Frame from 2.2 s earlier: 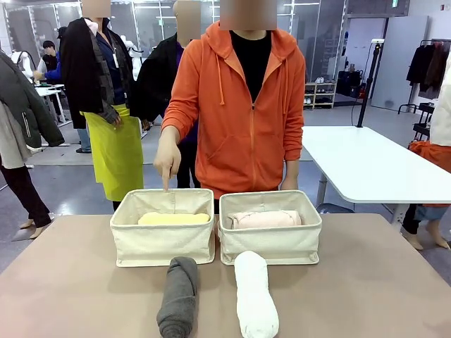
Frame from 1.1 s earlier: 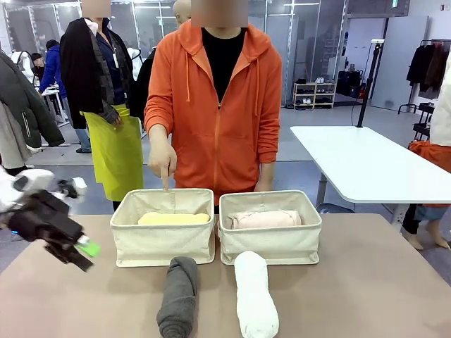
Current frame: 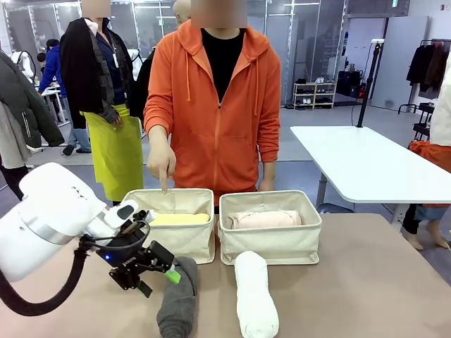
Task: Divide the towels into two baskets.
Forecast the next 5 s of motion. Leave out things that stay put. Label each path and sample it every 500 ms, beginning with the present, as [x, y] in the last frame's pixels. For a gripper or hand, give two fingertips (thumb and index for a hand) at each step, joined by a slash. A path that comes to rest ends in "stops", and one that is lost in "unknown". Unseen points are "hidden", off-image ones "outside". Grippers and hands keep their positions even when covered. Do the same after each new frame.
dark gray rolled towel: [178, 298] [179, 298] [179, 298] [168, 284] [148, 262] [136, 249] [138, 232] [145, 198] [156, 197] [161, 211] hidden
hand on the left: [171, 177]/[165, 194] [171, 178]/[165, 195] [172, 179]/[165, 195] [173, 179]/[166, 196] [174, 179]/[167, 197] [174, 179]/[167, 197] [173, 179]/[166, 197] [173, 178]/[165, 196] [173, 178]/[166, 195] [175, 179]/[170, 195] [177, 194]/[172, 201]
hand on the right: [259, 198]/[262, 206] [262, 198]/[265, 206] [265, 198]/[268, 206] [265, 198]/[269, 206] [265, 198]/[269, 206] [265, 198]/[268, 206] [264, 198]/[268, 207] [264, 199]/[267, 207] [264, 199]/[267, 207] [265, 200]/[268, 208] [268, 201]/[271, 209]
robot's left gripper: [178, 281]/[152, 294] [190, 287]/[162, 300] [194, 298]/[177, 307] [192, 296]/[182, 300] [178, 264]/[166, 265] [142, 250]/[136, 244] [141, 250]/[136, 242] [143, 202]/[146, 192] [153, 202]/[157, 194] [160, 221]/[164, 213] [161, 229]/[167, 216]

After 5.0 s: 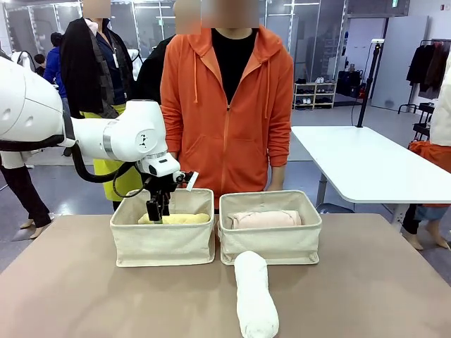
hand on the left: [177, 194]/[172, 201] [185, 196]/[179, 203] [184, 197]/[178, 204] [182, 197]/[176, 204] [178, 198]/[173, 205] [178, 198]/[172, 205] [178, 198]/[172, 205] [183, 198]/[177, 205] [184, 191]/[178, 198] [177, 174]/[169, 184] [180, 179]/[172, 193]
hand on the right: [268, 201]/[271, 209] [269, 200]/[272, 209] [265, 199]/[268, 208] [258, 199]/[261, 208] [254, 199]/[257, 208] [254, 199]/[257, 208] [254, 199]/[258, 208] [258, 199]/[262, 208] [268, 199]/[271, 208] [280, 199]/[284, 207] [283, 198]/[286, 206]
robot's left gripper: [161, 229]/[167, 216] [160, 225]/[167, 209] [161, 227]/[168, 212] [161, 227]/[168, 212] [151, 195]/[153, 182] [64, 193]/[73, 195] outside outside stops

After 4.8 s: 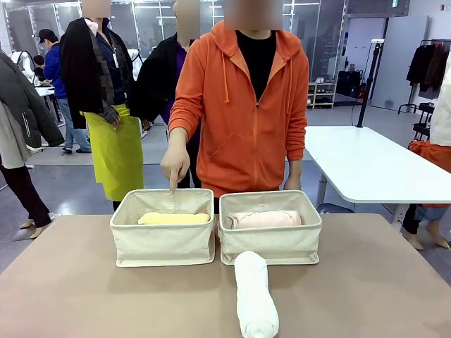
white rolled towel: [256, 296] [256, 296] [256, 296] [256, 296] [256, 296] [256, 296] [255, 296] [251, 296] [245, 296] [241, 296] [240, 296]
hand on the right: [284, 197]/[288, 206] [280, 199]/[284, 208] [274, 202]/[278, 209] [267, 201]/[270, 209] [271, 200]/[274, 209] [276, 201]/[280, 209] stops
robot's right gripper: [448, 247]/[450, 236] [448, 247]/[450, 236] [410, 249]/[411, 239] [348, 261]/[339, 252] [308, 272]/[287, 266] [294, 281]/[270, 276] [293, 279]/[270, 273] [275, 291]/[246, 282] [262, 295]/[233, 284] [248, 295]/[229, 287] [243, 292]/[231, 287]

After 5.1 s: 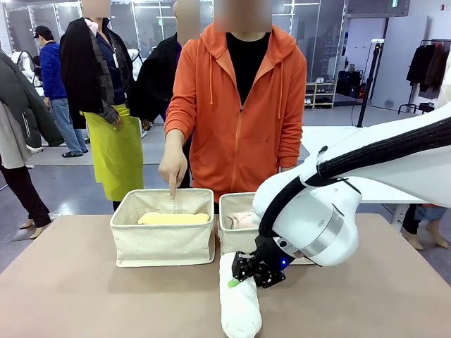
white rolled towel: [240, 296] [235, 279] [230, 259] [222, 247] [184, 212] [167, 200] [163, 205] [159, 209] stops
robot's right gripper: [241, 291]/[232, 287] [235, 270]/[224, 272] [224, 236]/[213, 240] [230, 242]/[220, 247] [193, 189]/[188, 198] [154, 196]/[152, 205] [161, 194]/[161, 206] [162, 188]/[161, 210] stops

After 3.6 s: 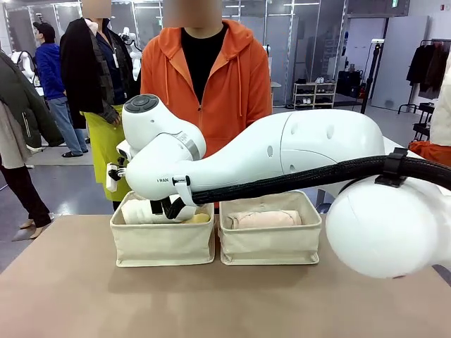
robot's right gripper: [161, 188]/[160, 209] [162, 185]/[161, 209] [162, 185]/[161, 210] [162, 185]/[160, 209] [181, 169]/[172, 191] [207, 172]/[192, 191] [207, 172]/[192, 191] [214, 176]/[197, 191] [286, 178]/[268, 173] [391, 191]/[385, 167] outside

